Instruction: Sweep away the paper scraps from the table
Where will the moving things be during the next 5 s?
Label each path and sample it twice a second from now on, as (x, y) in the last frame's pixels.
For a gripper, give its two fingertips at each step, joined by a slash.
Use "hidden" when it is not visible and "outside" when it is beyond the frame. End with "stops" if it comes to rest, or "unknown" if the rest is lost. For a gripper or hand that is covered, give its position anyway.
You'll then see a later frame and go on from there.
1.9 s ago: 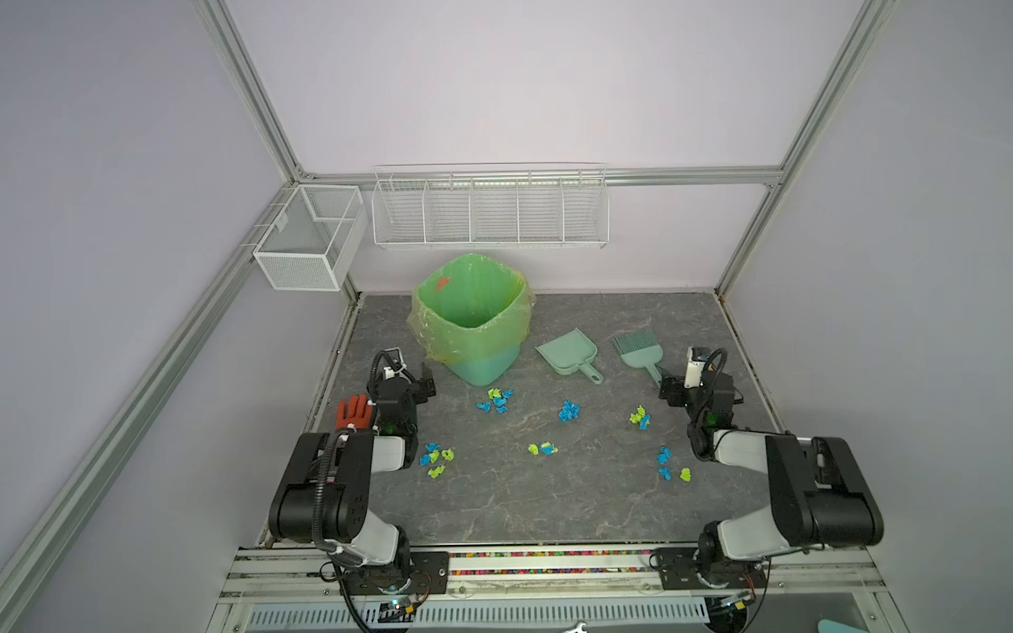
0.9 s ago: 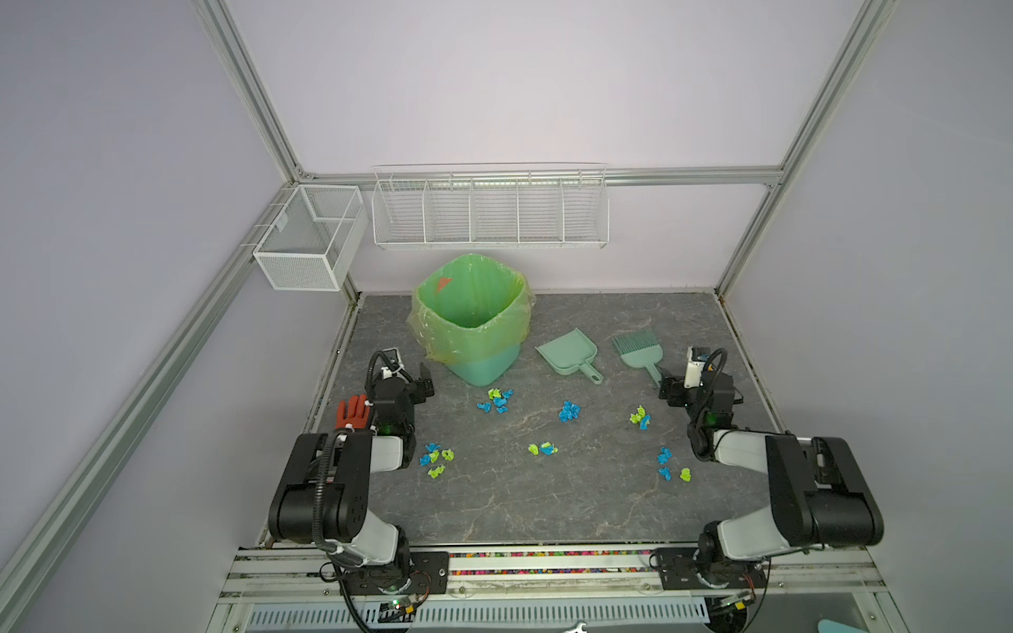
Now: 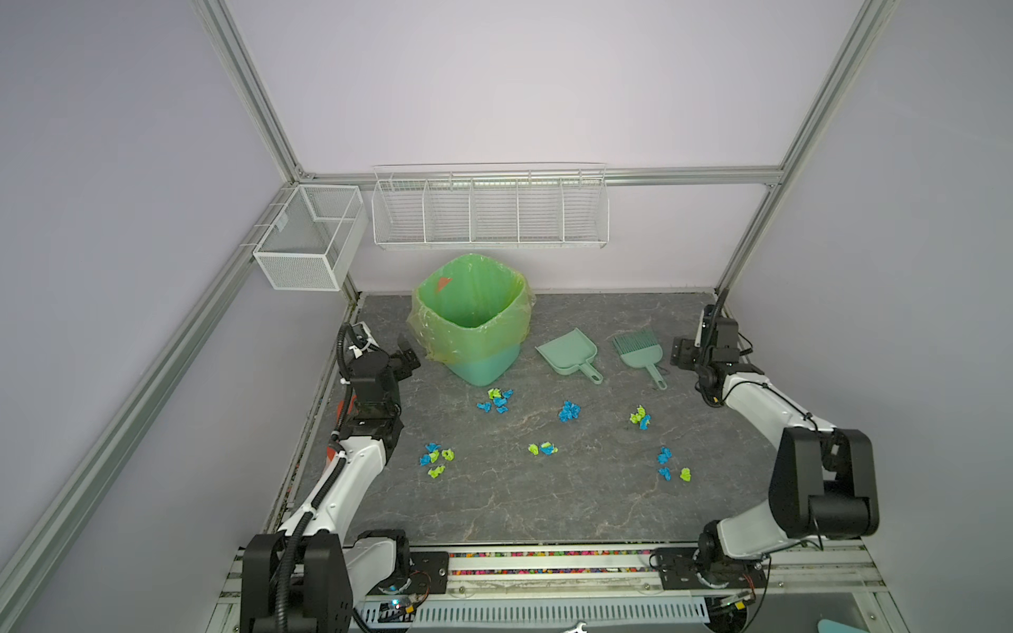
left gripper: (372, 348)/(404, 339) (397, 354)/(432, 347) (465, 367)/(498, 367) (511, 363)/(543, 365) (536, 355)/(567, 356) (544, 356)/(571, 359) (556, 352)/(578, 359) (568, 347)/(586, 358) (578, 341)/(594, 352) (588, 344)/(603, 355) (599, 341)/(611, 351)
right gripper: (671, 361)/(677, 339) (651, 377)/(654, 354) (646, 384)/(648, 362) (644, 389)/(646, 367) (648, 386)/(649, 364) (650, 382)/(653, 365) (649, 381)/(654, 370) (647, 379)/(653, 375) (645, 377)/(650, 372) (638, 375)/(643, 369) (632, 378)/(639, 371)

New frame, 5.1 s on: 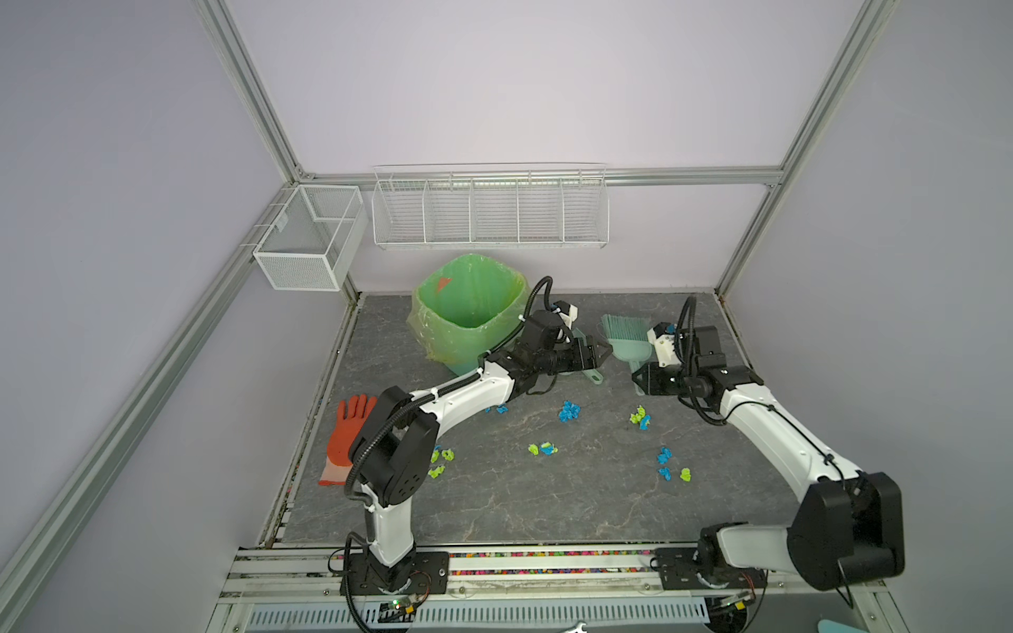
green hand brush: (627, 345) (617, 351) (616, 347) (617, 347) (609, 342) (592, 335) (585, 327) (588, 311) (587, 300) stops
left gripper: (602, 340)/(613, 350) (611, 343)/(620, 351) (611, 347)/(617, 353) (612, 348)/(616, 353) (604, 345)/(608, 350) (588, 337)/(591, 342) (582, 330)/(585, 335) (584, 316)/(588, 321) (583, 309)/(587, 313) stops
right gripper: (632, 378)/(638, 372) (624, 386)/(630, 380) (620, 383)/(627, 377) (620, 384)/(627, 377) (619, 390)/(618, 376) (624, 396)/(607, 373) (632, 391)/(613, 368) (632, 375)/(617, 351) (628, 359)/(621, 335) (623, 349)/(622, 331) (620, 339)/(622, 329)

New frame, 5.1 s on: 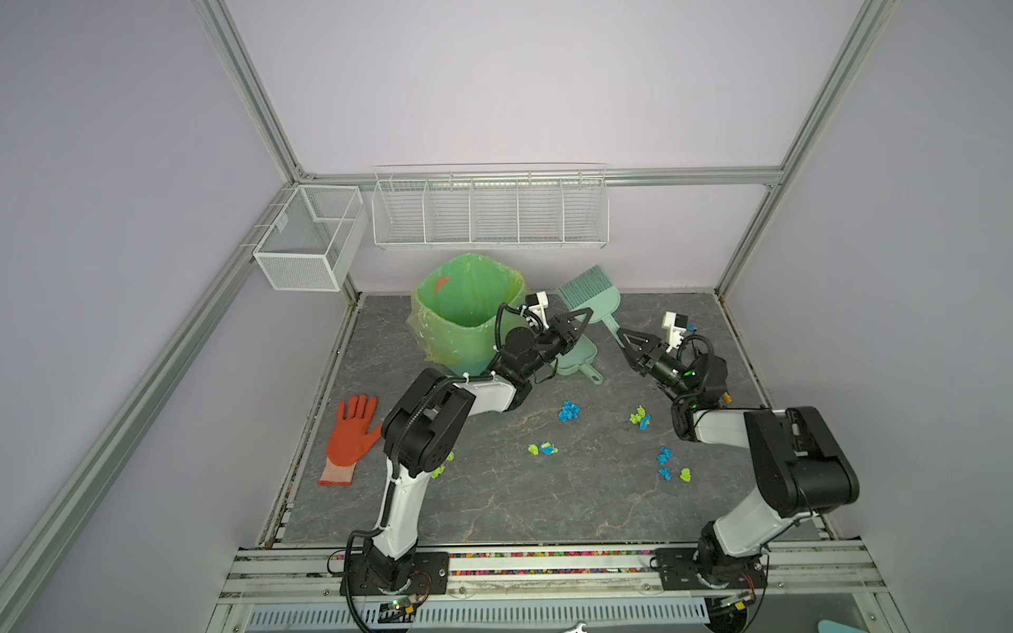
green hand brush: (594, 298) (594, 298) (594, 299) (593, 301) (592, 302) (592, 303) (605, 310) (629, 317) (666, 336) (686, 353) (688, 355)
left gripper: (589, 309)/(594, 313) (589, 309)/(594, 313) (590, 309)/(595, 314) (590, 311)/(595, 315) (589, 312)/(594, 316) (588, 314)/(594, 319) (591, 324)/(600, 329) (595, 336)/(607, 342) (591, 351)/(603, 367) (601, 367)/(613, 383) (611, 375)/(624, 382)
right gripper: (619, 337)/(622, 329) (616, 335)/(620, 329) (616, 335)/(620, 330) (615, 336)/(620, 331) (614, 337)/(619, 332) (614, 338)/(619, 333) (625, 342)/(630, 336) (646, 345)/(651, 339) (677, 360)/(681, 354) (694, 376)/(699, 370) (695, 379)/(700, 373)

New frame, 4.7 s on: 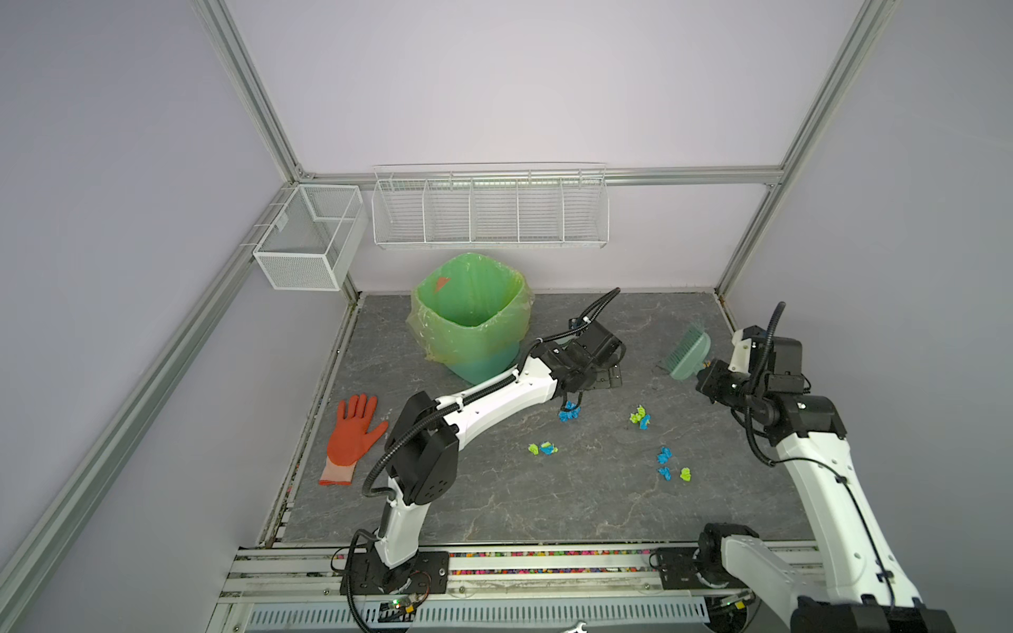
left gripper: (608, 373)/(619, 385) (613, 377)/(627, 380) (608, 378)/(624, 378) (603, 379)/(620, 377) (596, 380)/(612, 379) (588, 381)/(600, 383) (576, 381)/(586, 384) (570, 380)/(578, 382) stops

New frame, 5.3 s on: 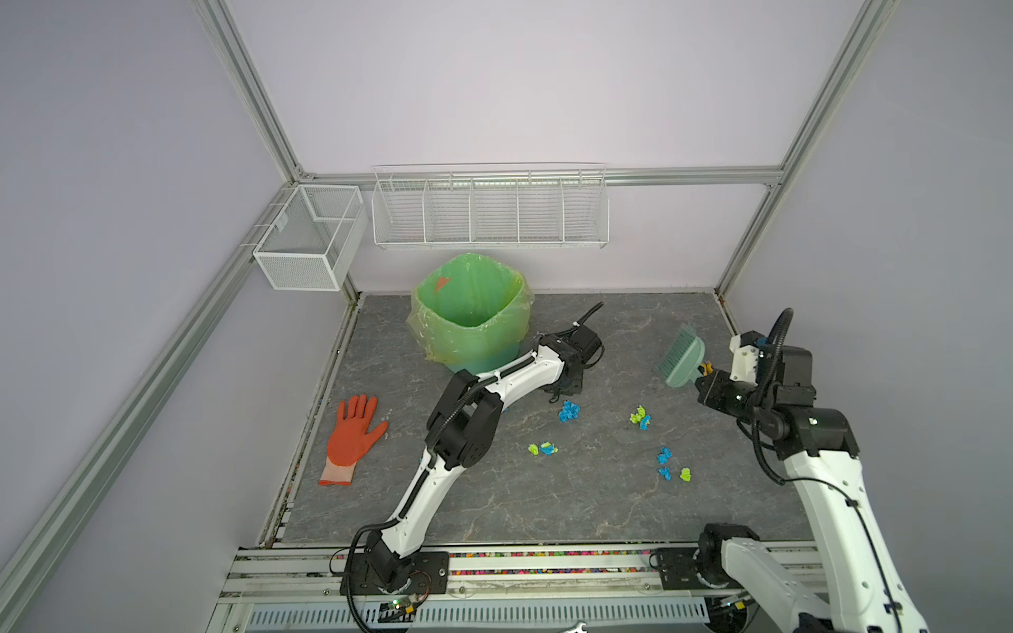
green hand brush: (684, 359) (684, 359) (684, 359) (684, 359) (691, 359) (701, 381) (696, 393) (687, 394) (679, 392) (672, 389) (657, 396)
green dustpan: hidden hidden hidden hidden hidden (586, 354) (598, 401) (610, 432) (613, 448) (620, 448) (623, 441)
left gripper: (570, 385)/(578, 386) (570, 383)/(578, 384) (571, 381)/(579, 383) (571, 380)/(579, 381) (572, 377)/(580, 378) (576, 386)/(583, 390) (576, 427)/(584, 431) (585, 454)/(591, 459) (587, 467)/(594, 472) (595, 466)/(601, 471) (598, 459)/(605, 463)
right gripper: (695, 386)/(700, 380) (695, 386)/(700, 380) (695, 386)/(700, 380) (695, 386)/(700, 380) (702, 385)/(707, 379) (709, 392)/(712, 385) (700, 391)/(702, 383) (689, 388)/(691, 380) (681, 385)/(684, 378) (671, 379)/(675, 373) (657, 385)/(659, 378)

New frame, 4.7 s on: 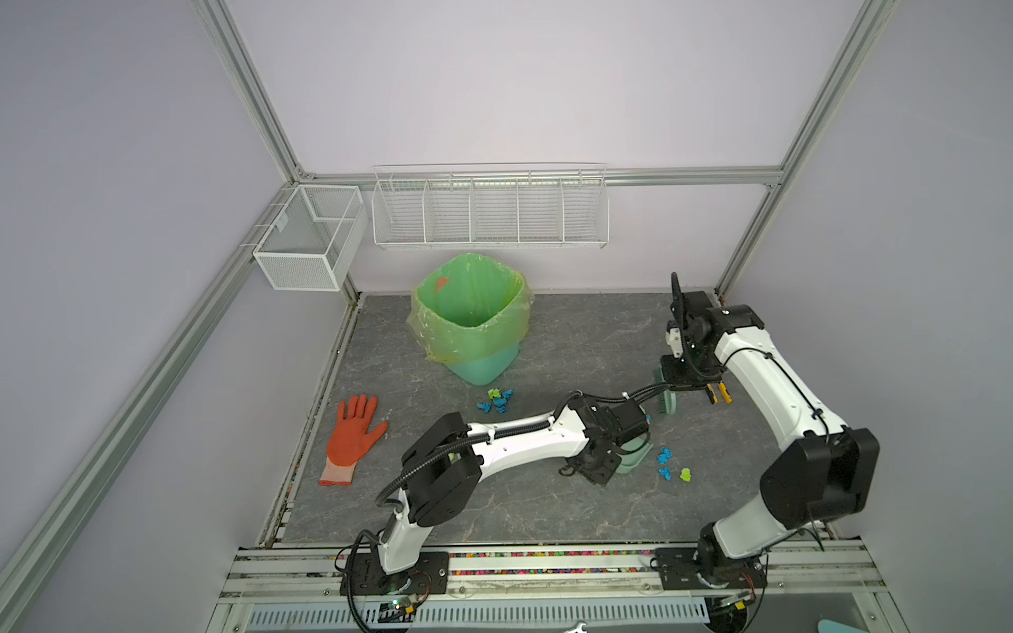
green hand brush: (668, 389) (649, 400) (650, 398) (647, 390) (650, 383) (648, 376) (640, 379) (646, 408) (659, 395) (674, 377) (684, 374)
green dustpan: (622, 448) (624, 437) (621, 431) (619, 428) (618, 426) (617, 426) (617, 424) (619, 423) (618, 421) (620, 415) (627, 383)
left gripper: (598, 465)/(605, 470) (598, 454)/(605, 459) (596, 449)/(602, 453) (594, 445)/(601, 450) (594, 444)/(600, 449) (594, 443)/(600, 448) (594, 442)/(601, 447) (595, 440)/(602, 445) (594, 441)/(600, 446) (595, 436)/(601, 441) (598, 407)/(605, 411)
right gripper: (666, 378)/(669, 372) (651, 389)/(652, 381) (657, 396)/(658, 388) (654, 387)/(654, 379) (658, 380)/(658, 372) (657, 373)/(657, 365) (646, 376)/(646, 368) (656, 409)/(656, 401) (674, 402)/(674, 394) (688, 390)/(689, 382) (695, 389)/(697, 381)

